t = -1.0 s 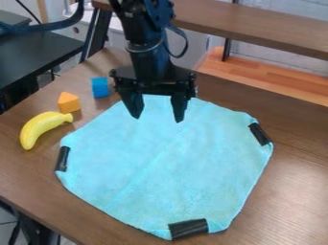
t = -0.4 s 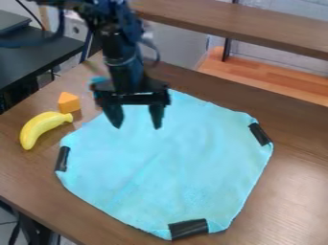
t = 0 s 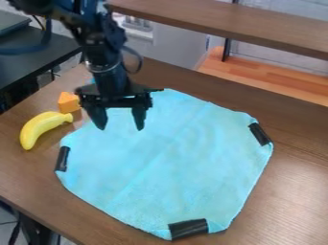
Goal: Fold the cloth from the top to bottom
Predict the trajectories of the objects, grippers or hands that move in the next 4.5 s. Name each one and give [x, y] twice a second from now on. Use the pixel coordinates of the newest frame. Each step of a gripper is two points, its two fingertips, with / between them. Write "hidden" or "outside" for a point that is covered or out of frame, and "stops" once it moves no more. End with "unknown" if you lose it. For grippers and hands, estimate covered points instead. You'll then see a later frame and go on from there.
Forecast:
light blue cloth with taped corners: [166, 162] [166, 162] [166, 162] [166, 162] [167, 162] [174, 162] [186, 161] [198, 159] [207, 155] [214, 154]
black robot gripper: [102, 129]/[140, 130] [76, 134]/[113, 132] [50, 141]/[88, 138] [54, 161]/[84, 158] [66, 171]/[81, 167] [100, 165]/[109, 163] [151, 157]/[159, 154] [201, 148]/[209, 145] [224, 137]/[231, 134] [237, 133]/[245, 130]

